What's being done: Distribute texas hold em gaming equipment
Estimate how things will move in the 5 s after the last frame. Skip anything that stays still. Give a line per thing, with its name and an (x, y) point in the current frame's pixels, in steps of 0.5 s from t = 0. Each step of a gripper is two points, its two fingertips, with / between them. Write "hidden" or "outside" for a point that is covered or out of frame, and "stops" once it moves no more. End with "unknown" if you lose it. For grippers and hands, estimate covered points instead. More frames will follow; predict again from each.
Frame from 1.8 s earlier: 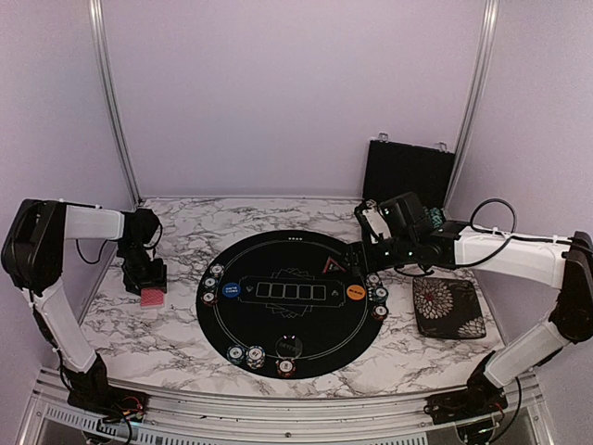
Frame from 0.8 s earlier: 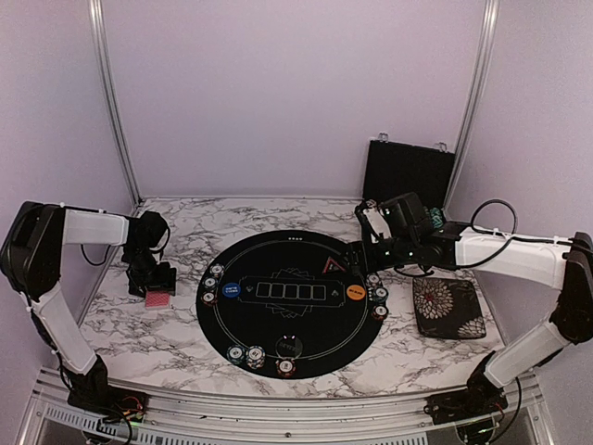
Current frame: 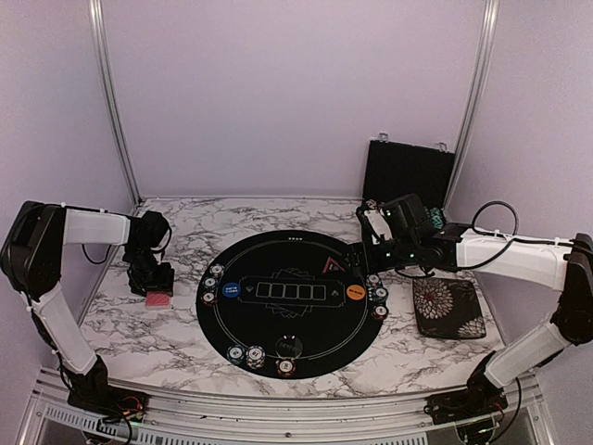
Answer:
red-backed card deck: (158, 297) (159, 299) (161, 302) (164, 306) (185, 302) (214, 298) (235, 301) (255, 304) (260, 305) stops
red-backed playing card: (158, 295) (159, 297) (161, 301) (164, 304) (185, 300) (214, 297) (235, 300) (255, 303) (260, 304) stops
left gripper: (144, 296)/(172, 295) (145, 298)/(174, 298) (146, 300)/(175, 303) (150, 301)/(179, 307) (171, 296)/(200, 304) (200, 291)/(228, 302) (220, 293)/(247, 306) (240, 296)/(266, 311) (245, 297)/(271, 312) stops
right gripper: (347, 260)/(354, 275) (345, 259)/(353, 275) (340, 254)/(348, 270) (332, 250)/(339, 267) (318, 249)/(326, 267) (304, 255)/(311, 273) (294, 267)/(300, 285) (284, 279)/(289, 297) (281, 283)/(285, 300) stops

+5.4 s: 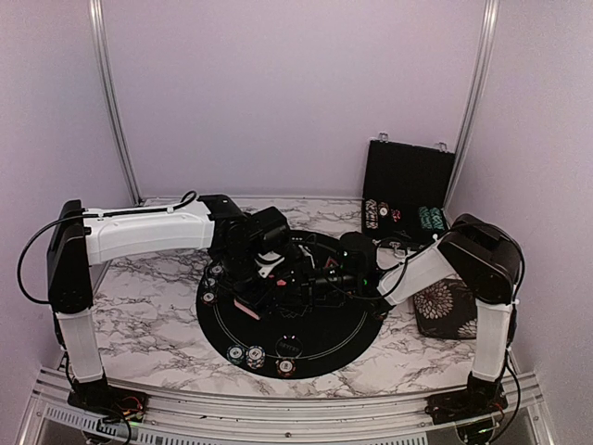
red-backed card deck: (259, 299) (260, 298) (260, 298) (260, 298) (260, 298) (260, 298) (260, 298) (258, 299) (255, 301) (252, 303) (247, 304)
left gripper: (245, 293)/(269, 311) (246, 291)/(271, 308) (246, 292)/(270, 309) (246, 291)/(270, 309) (245, 291)/(270, 309) (245, 292)/(269, 309) (245, 292)/(269, 310) (243, 293)/(268, 311) (240, 295)/(264, 313) (237, 297)/(261, 315) (232, 298)/(256, 316)
right gripper: (277, 282)/(280, 299) (277, 282)/(280, 299) (277, 282)/(280, 299) (277, 282)/(280, 299) (276, 282)/(279, 298) (275, 282)/(278, 298) (274, 283)/(277, 297) (272, 283)/(275, 295) (270, 285)/(273, 292) (266, 285)/(269, 290) (264, 286)/(266, 289)

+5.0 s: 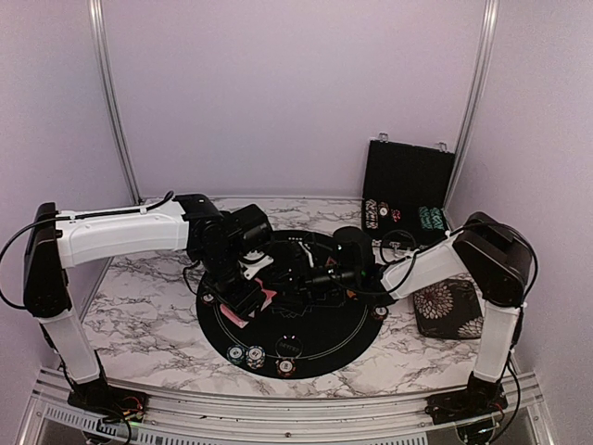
red-backed card deck: (246, 304) (245, 304) (244, 304) (242, 305) (241, 306) (239, 307) (235, 308) (232, 308) (225, 309) (216, 308) (210, 306)
red-backed playing card: (254, 299) (252, 299) (251, 299) (250, 299) (249, 300) (249, 300) (248, 299) (250, 295) (254, 290) (259, 282) (255, 272)
left gripper: (232, 298)/(256, 316) (230, 298)/(254, 316) (229, 298)/(253, 316) (228, 298)/(251, 317) (226, 299)/(250, 318) (224, 301)/(247, 319) (221, 302)/(244, 321) (217, 301)/(240, 320) (211, 303)/(234, 321) (202, 301)/(225, 318) (196, 300)/(219, 317)
right gripper: (264, 286)/(266, 289) (264, 287)/(266, 291) (265, 289)/(267, 293) (265, 290)/(267, 294) (265, 290)/(267, 294) (265, 291)/(267, 295) (265, 289)/(267, 293) (267, 285)/(269, 289) (274, 279)/(276, 282) (278, 273)/(280, 277) (272, 264)/(274, 267)

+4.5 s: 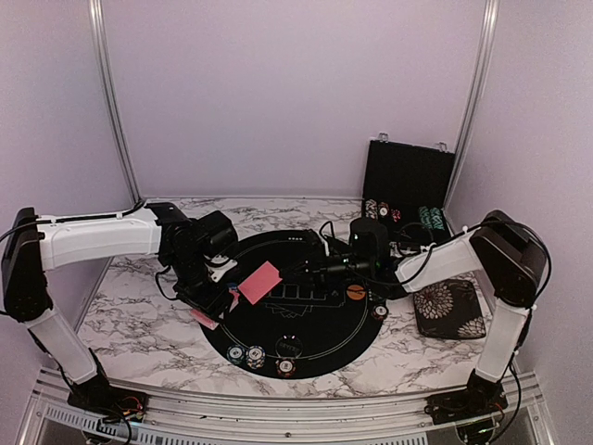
red-backed card deck: (217, 308) (211, 307) (204, 305) (203, 305) (203, 305) (203, 305) (206, 304) (216, 306) (221, 304) (225, 303) (226, 302)
red-backed playing card: (259, 283) (255, 273) (250, 264) (246, 264) stops
red-backed playing card: (220, 304) (214, 303) (208, 302) (207, 301) (207, 301) (207, 301) (209, 300) (220, 301) (226, 300) (230, 299) (231, 298)
left gripper: (202, 301)/(225, 318) (196, 300)/(219, 317) (190, 299)/(213, 315) (189, 299)/(212, 315) (189, 299)/(212, 315) (189, 299)/(212, 315) (192, 297)/(215, 313) (201, 299)/(225, 316) (206, 298)/(230, 315) (210, 297)/(233, 314) (211, 296)/(234, 313)
right gripper: (279, 273)/(281, 277) (272, 264)/(274, 268) (266, 255)/(267, 259) (259, 256)/(261, 260) (258, 258)/(262, 263) (262, 251)/(268, 263) (268, 252)/(273, 269) (259, 269)/(265, 285) (249, 272)/(254, 288) (239, 280)/(245, 293) (237, 283)/(242, 293)

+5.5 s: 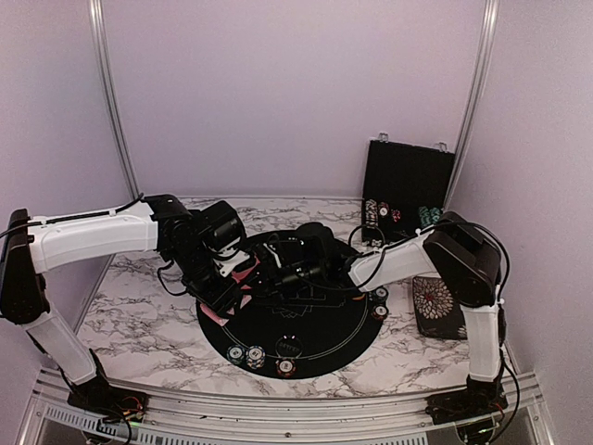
red-backed playing card: (231, 298) (231, 298) (233, 296) (236, 294) (240, 292) (244, 292) (249, 287) (262, 278) (288, 275) (318, 281) (331, 285)
right gripper: (238, 286)/(242, 292) (239, 287)/(241, 291) (240, 286)/(242, 289) (242, 283)/(244, 287) (245, 282)/(247, 285) (250, 284)/(252, 288) (256, 279)/(258, 282) (273, 270)/(275, 274) (299, 269)/(301, 272) (329, 275)/(331, 278) (342, 279)/(344, 283)

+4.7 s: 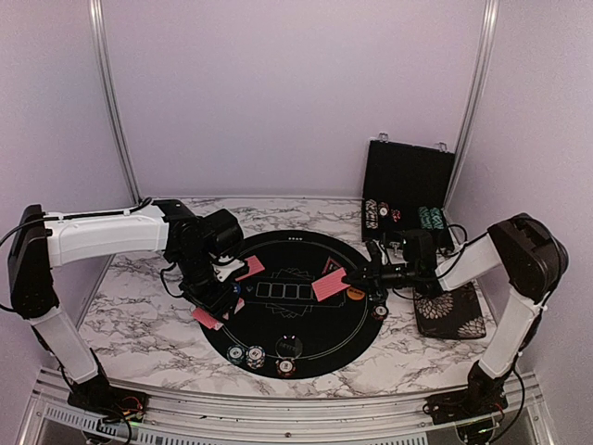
red-backed card deck: (221, 308) (221, 308) (221, 308) (221, 308) (221, 308) (220, 309) (220, 311) (222, 314) (228, 315) (235, 313) (236, 313)
red-backed playing card: (331, 285) (332, 286) (333, 286) (338, 291) (345, 299) (348, 305) (349, 309) stops
left gripper: (207, 300)/(229, 318) (207, 300)/(229, 318) (207, 300)/(229, 318) (207, 300)/(229, 318) (207, 300)/(229, 318) (206, 302)/(228, 319) (206, 304)/(228, 321) (208, 306)/(230, 324) (214, 308)/(236, 325) (221, 306)/(244, 324) (222, 305)/(245, 323)
right gripper: (341, 278)/(343, 282) (342, 279)/(344, 283) (344, 281)/(346, 284) (349, 285)/(351, 288) (355, 291)/(357, 295) (359, 297)/(361, 301) (363, 298)/(366, 307) (342, 289)/(347, 304) (301, 288)/(305, 304) (270, 291)/(274, 308) (257, 290)/(262, 307)

